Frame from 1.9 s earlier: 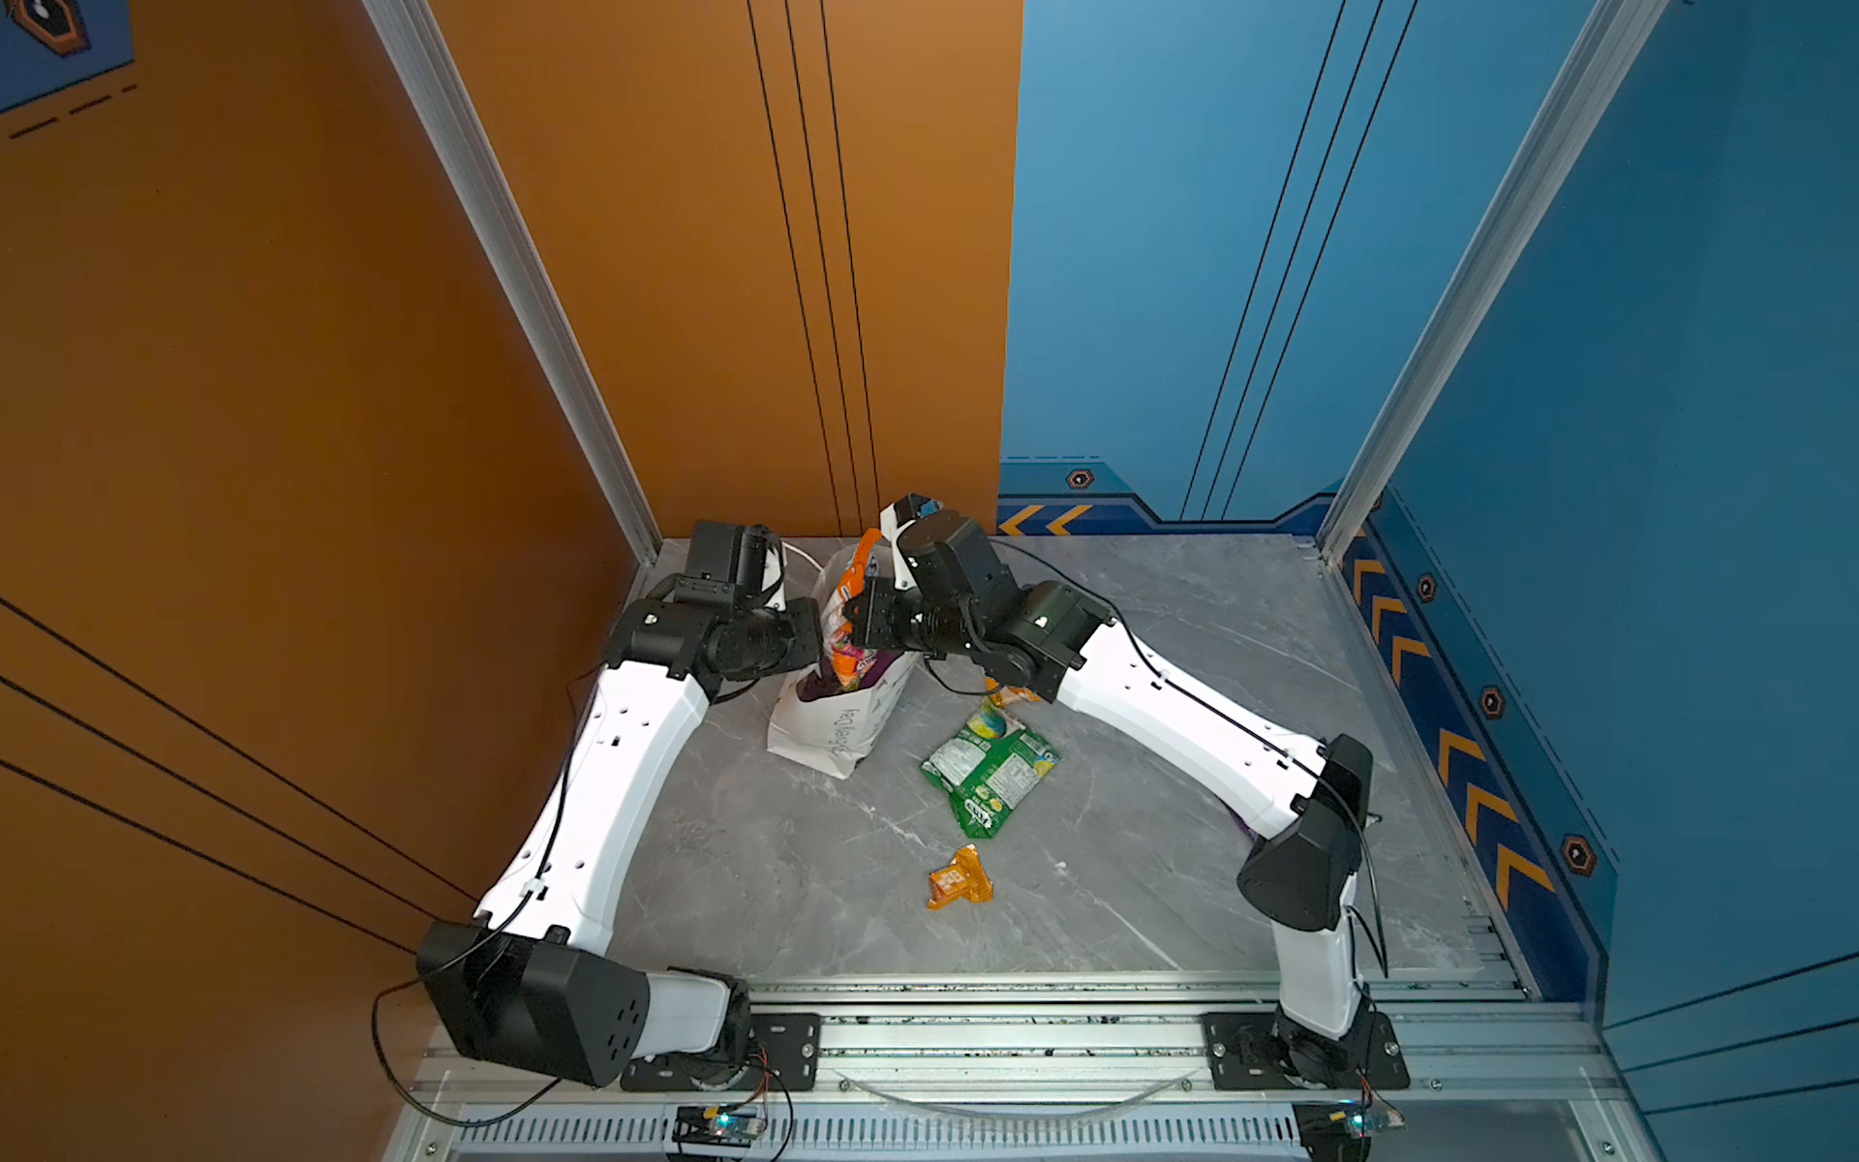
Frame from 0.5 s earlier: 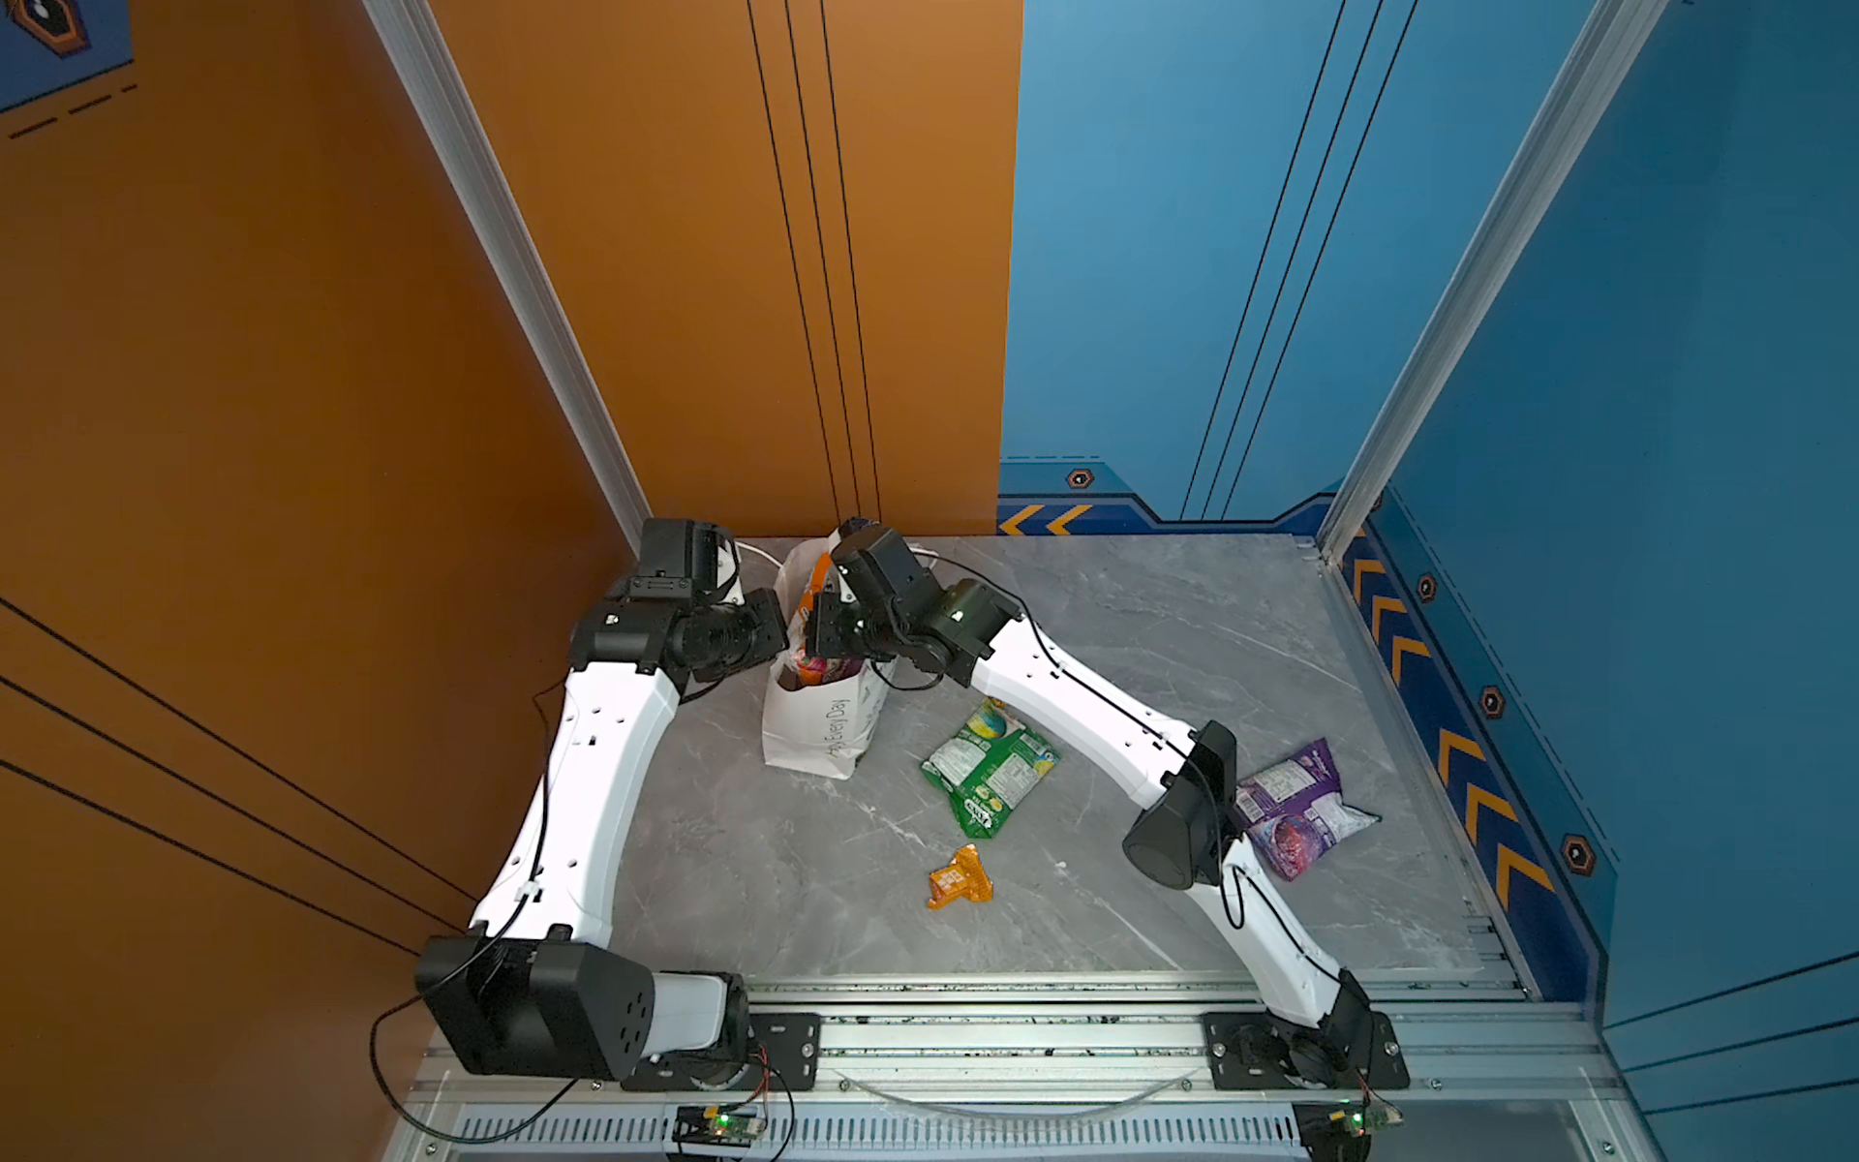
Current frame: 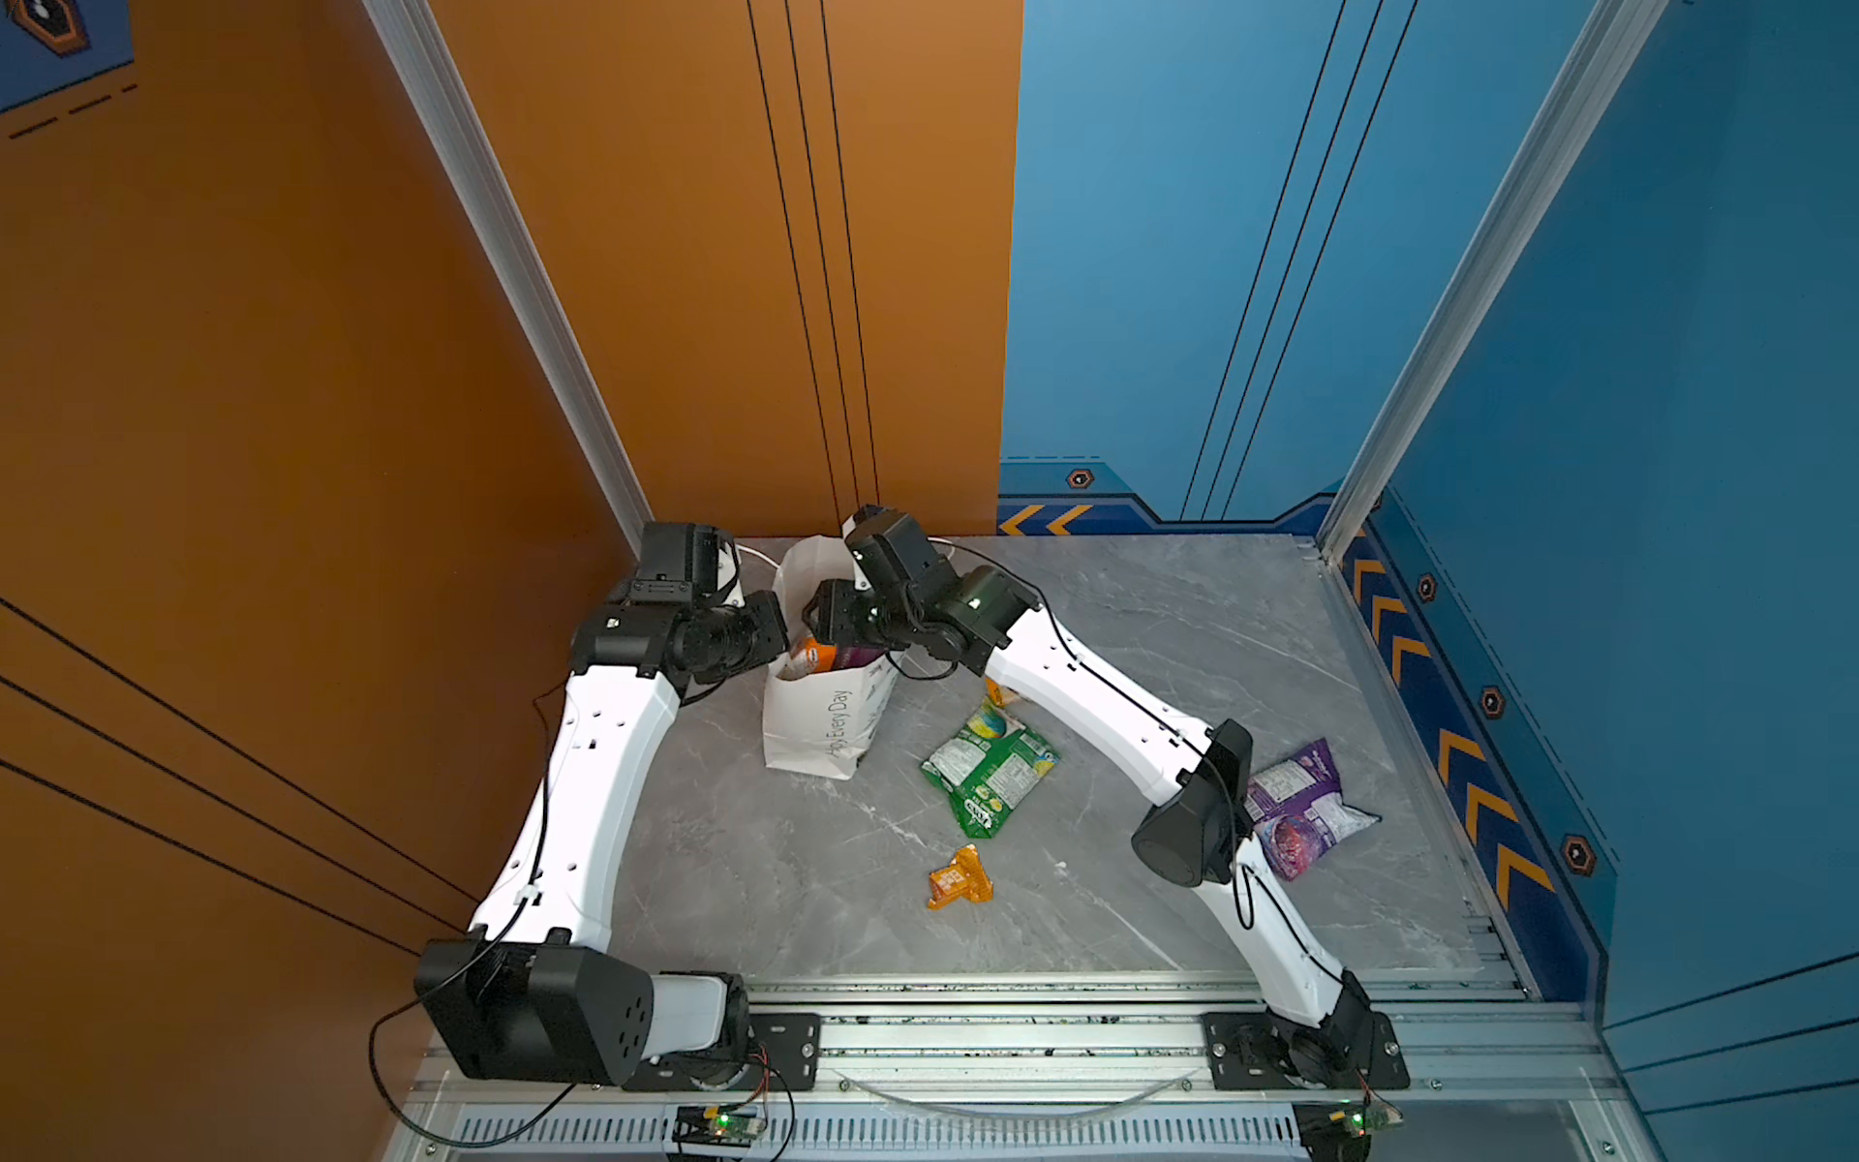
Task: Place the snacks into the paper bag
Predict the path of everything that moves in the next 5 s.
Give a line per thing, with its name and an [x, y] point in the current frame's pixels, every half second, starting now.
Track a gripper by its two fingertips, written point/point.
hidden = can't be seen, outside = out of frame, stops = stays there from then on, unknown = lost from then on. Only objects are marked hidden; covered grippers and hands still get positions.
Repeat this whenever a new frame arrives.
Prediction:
white paper bag: [828, 662] [830, 660] [829, 659] [832, 659] [871, 664] [911, 668] stops
large orange snack bag: [819, 645] [819, 647] [819, 648] [825, 648] [864, 653] [902, 659] stops
robot's left gripper: [778, 636]/[781, 636] [779, 636]/[781, 635] [783, 637]/[785, 636] [788, 637]/[790, 636] [835, 648]/[837, 648] stops
robot's right gripper: [804, 614]/[840, 617] [862, 577]/[905, 578] [889, 609]/[946, 604] [895, 628]/[913, 627] [925, 627]/[927, 627] [943, 627]/[958, 626] [916, 603]/[979, 593] [967, 666]/[1031, 630] [1030, 811]/[1076, 765] [991, 851]/[1025, 799] [992, 836]/[1020, 790]

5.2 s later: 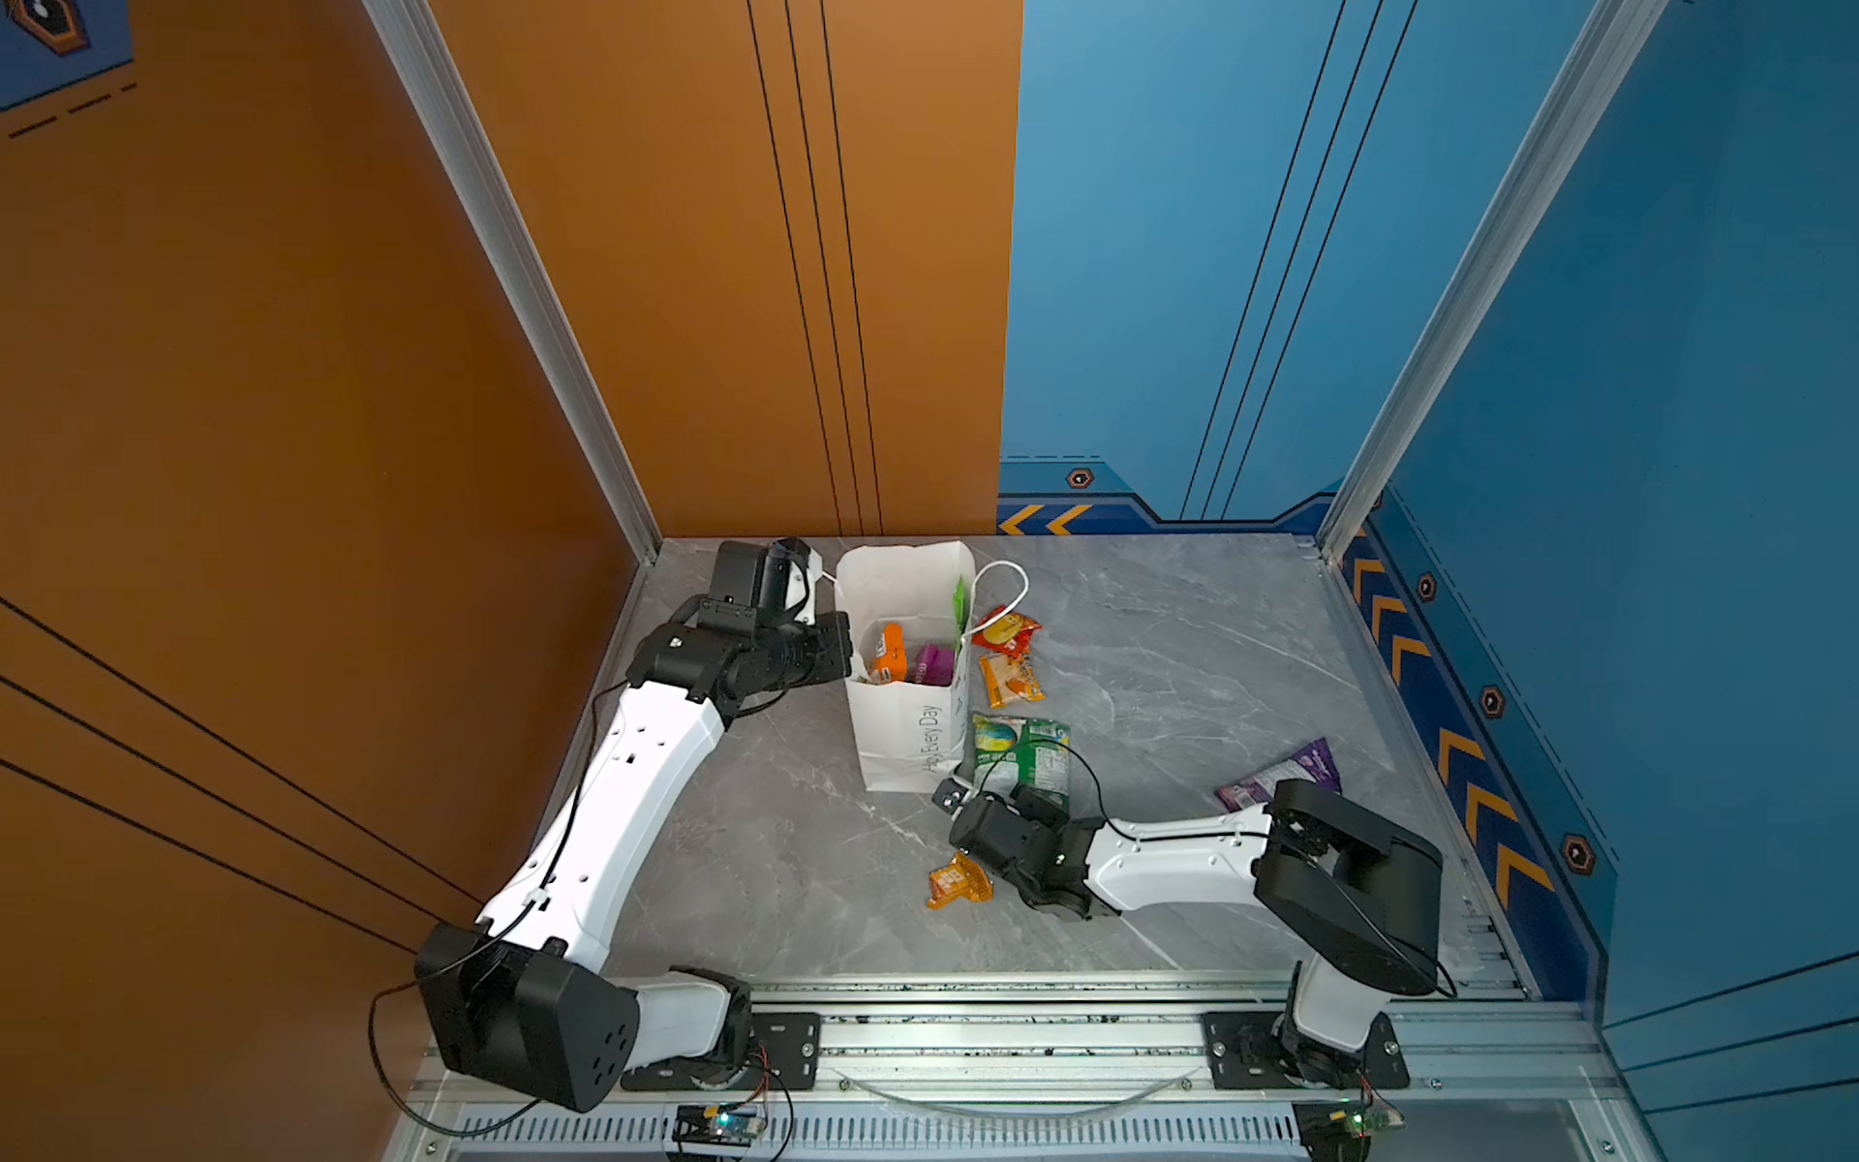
green snack bag: [1019, 776] [1021, 774] [1040, 755] [1080, 710] [1094, 650] [1060, 568] [969, 561] [912, 578] [894, 596] [877, 616] [863, 615]
robot's right gripper: [1000, 826]/[1020, 793] [1017, 807]/[1018, 806] [1058, 766]/[1059, 765] [1097, 731]/[1098, 731] [1116, 670]/[1117, 670] [1086, 579]/[1088, 579] [988, 562]/[990, 562] [926, 588]/[928, 588] [915, 592]/[916, 592] [887, 596]/[889, 597] [885, 593]/[887, 593]

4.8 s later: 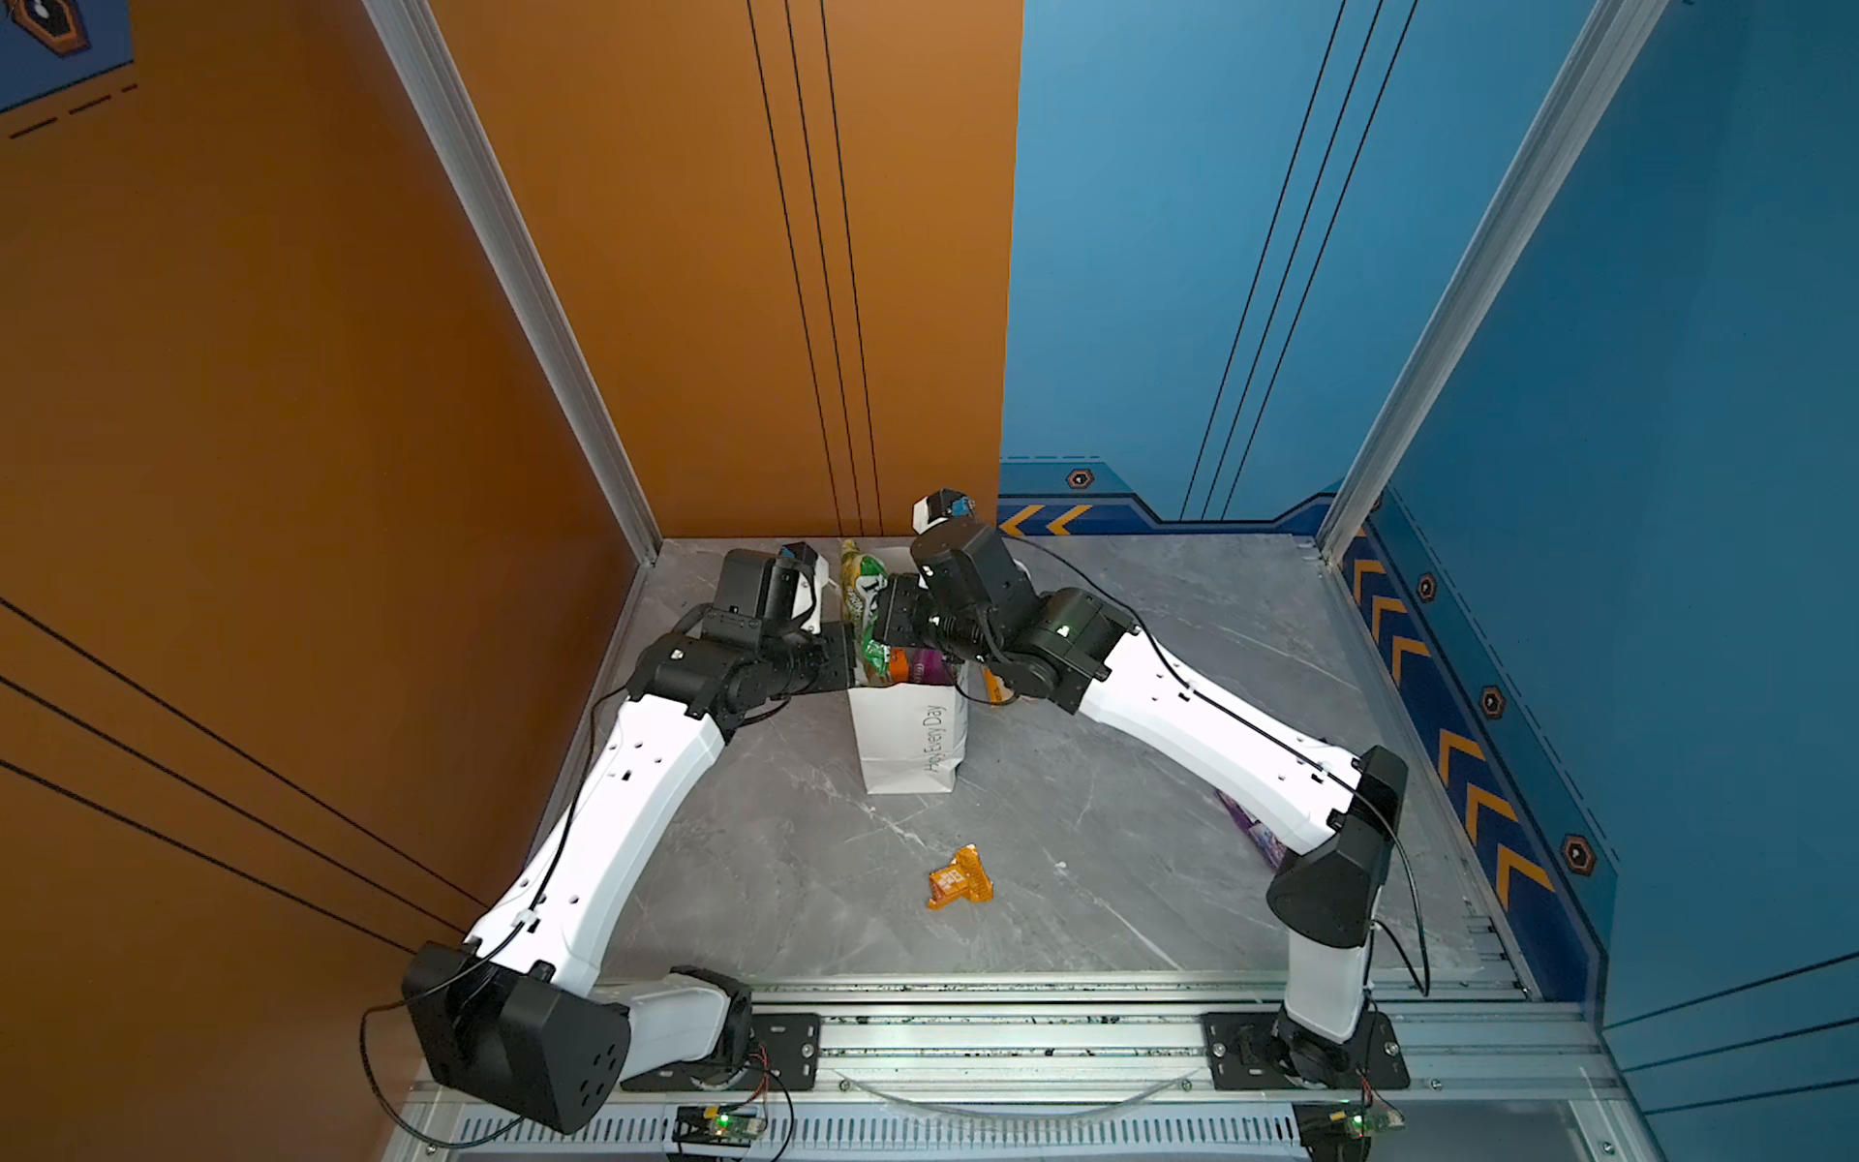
green snack bag: [866, 616] [860, 613] [883, 627] [888, 636] [892, 645] [898, 648] [907, 642] stops
robot's right gripper: [882, 596]/[883, 596] [884, 597]/[885, 597] [893, 609]/[895, 609] [888, 616]/[890, 617] [877, 625]/[878, 625] [868, 616]/[885, 618] [858, 581]/[894, 581] [976, 585]/[1020, 581] [1133, 619]/[1192, 624] [1235, 672]/[1298, 702] [1261, 719]/[1337, 766]

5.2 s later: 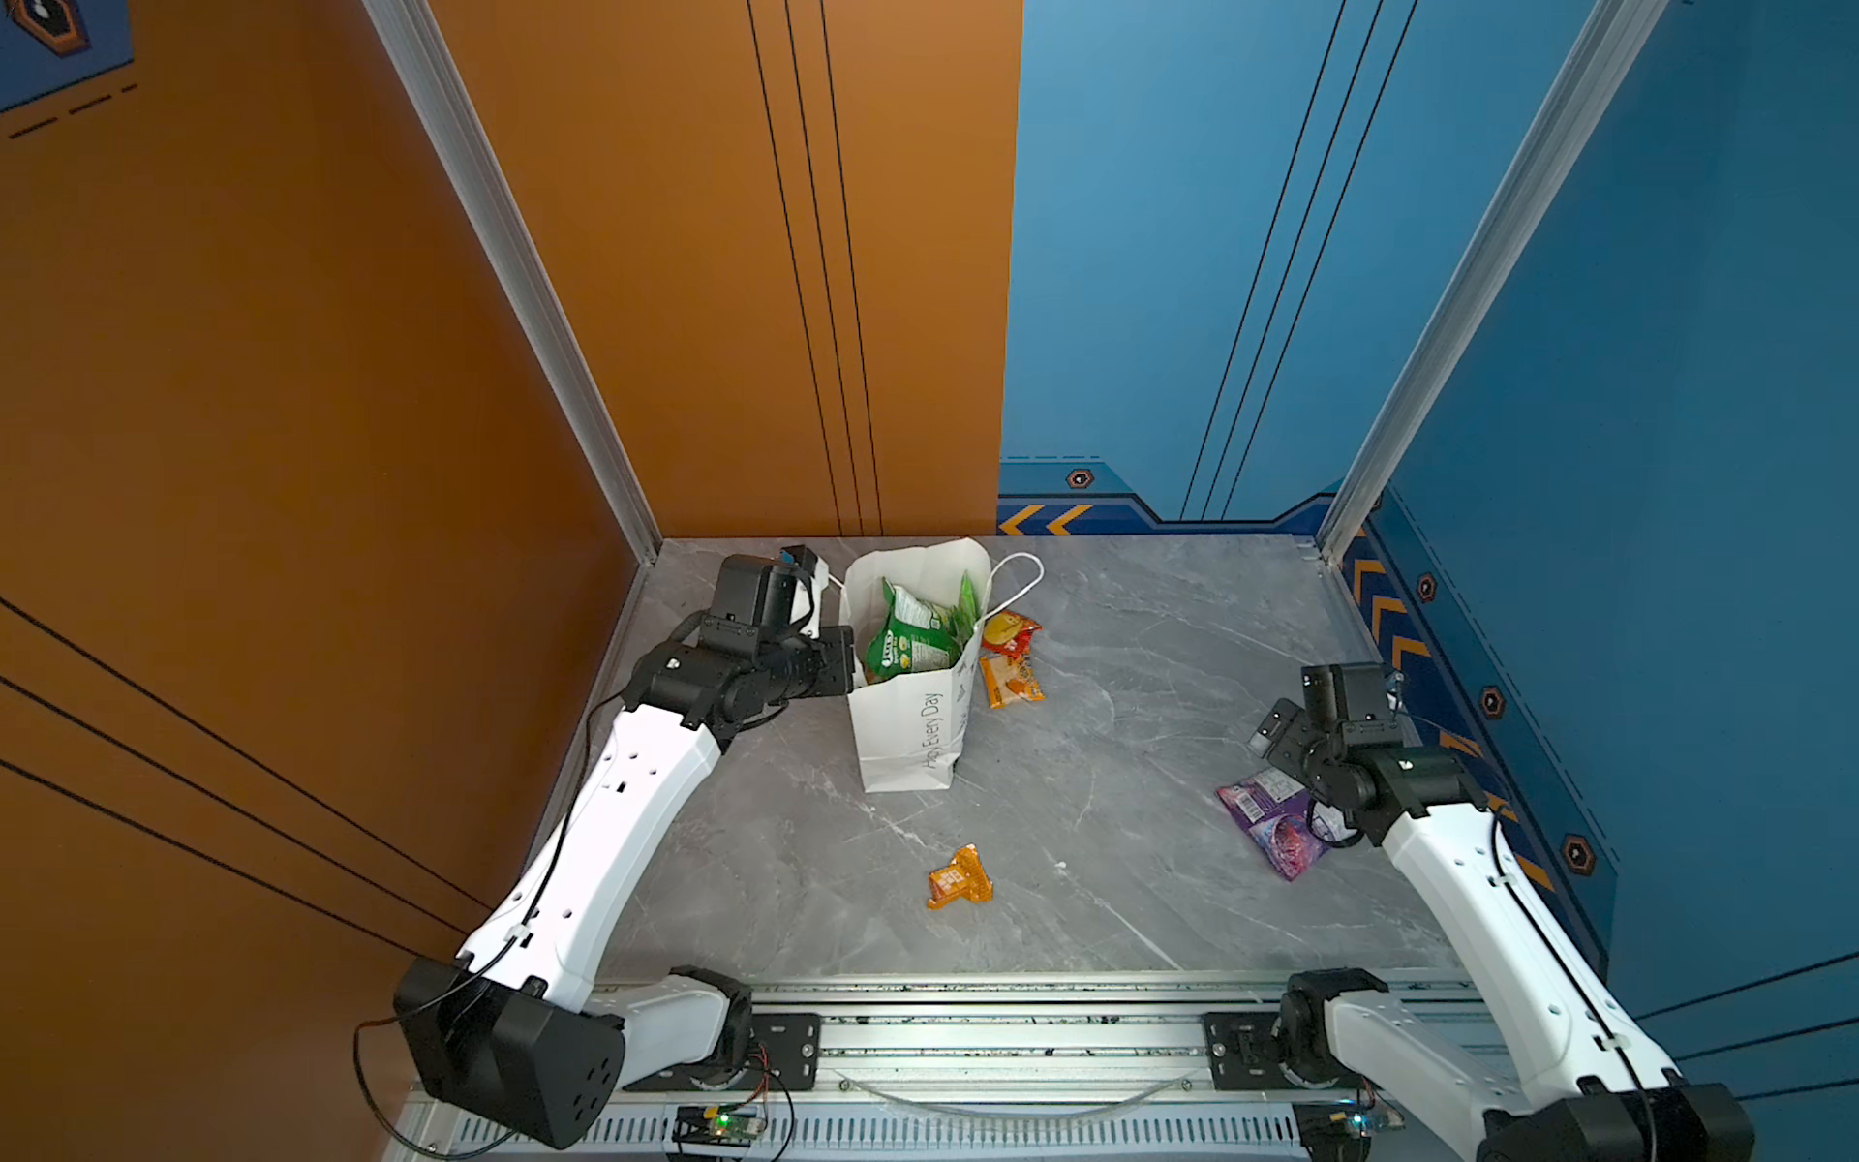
purple snack bag: [1296, 808] [1296, 808] [1289, 806] [1246, 792] [1166, 768] [1141, 759] [1124, 747] [1087, 724] [1082, 722] [1088, 745] [1097, 726]
robot's right gripper: [1274, 732]/[1350, 781] [1298, 772]/[1378, 818] [1269, 786]/[1340, 835] [1159, 764]/[1230, 789] [1078, 747]/[1151, 762] [1143, 721]/[1213, 745] [1101, 723]/[1152, 731] [1081, 694]/[1135, 688] [1060, 706]/[1107, 690] [1071, 730]/[1099, 727] [1097, 750]/[1106, 751]

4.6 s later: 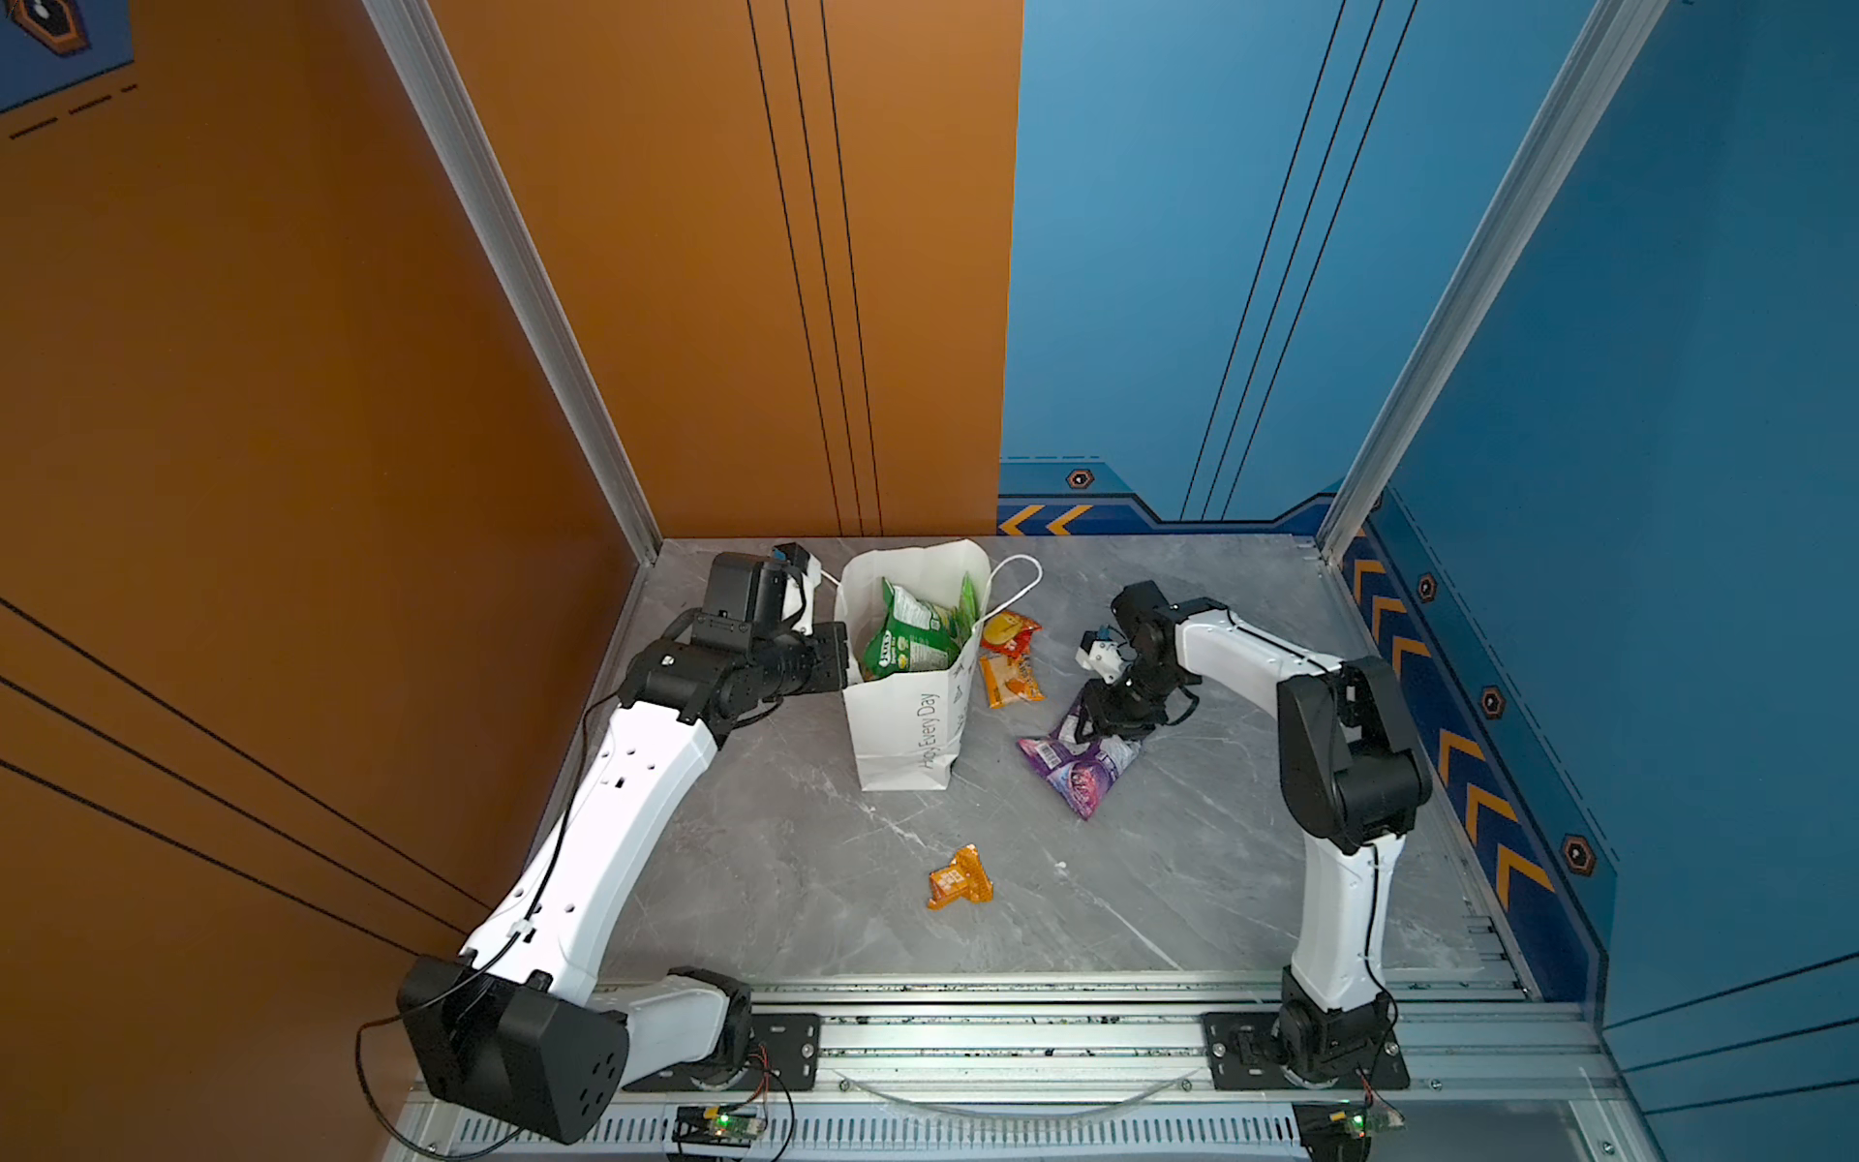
purple snack bag: [1089, 752] [1099, 716] [1110, 680] [1089, 537] [979, 500] [915, 543] hidden hidden hidden hidden [913, 642]
robot's right gripper: [1078, 740]/[1100, 739] [1101, 747]/[1111, 748] [1130, 659]/[1142, 661] [1115, 523]/[1130, 525] [1011, 483]/[1026, 481] [937, 524]/[951, 519] [913, 575]/[925, 569] [919, 595]/[930, 588] [924, 610]/[935, 604] [901, 642]/[911, 634] [894, 646]/[918, 630]

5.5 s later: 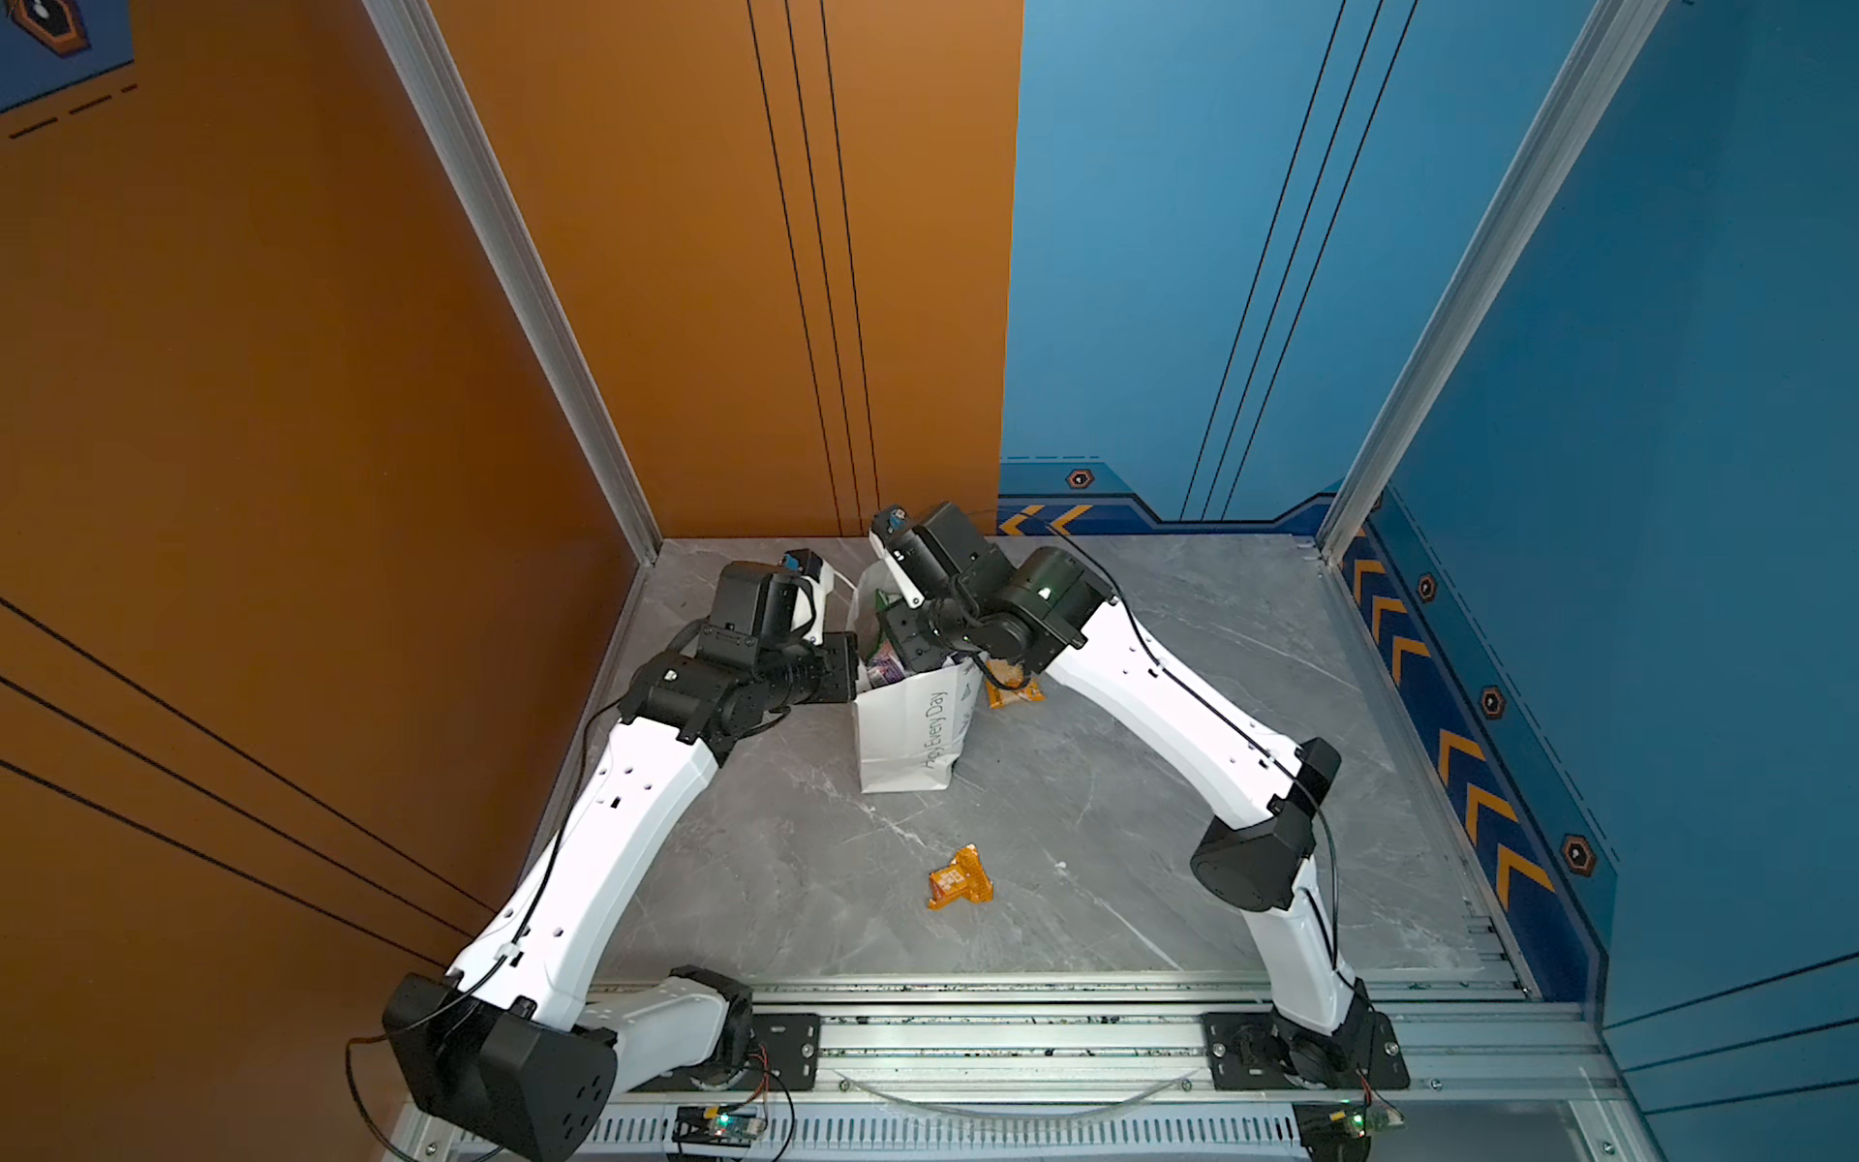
small red and yellow packet: hidden hidden hidden hidden [1008, 633] [1008, 633] [1008, 633] [1008, 633] [1008, 633] [1008, 639] [1031, 667]
robot's right gripper: [888, 632]/[929, 608] [907, 621]/[940, 603] [908, 624]/[950, 600] [1015, 658]/[1066, 636] [1118, 715]/[1161, 729] [1123, 709]/[1158, 737] [1077, 666]/[1111, 694] [1057, 645]/[1092, 672] [1025, 624]/[1056, 647] [1014, 630]/[1029, 640] [1043, 664]/[1045, 665]

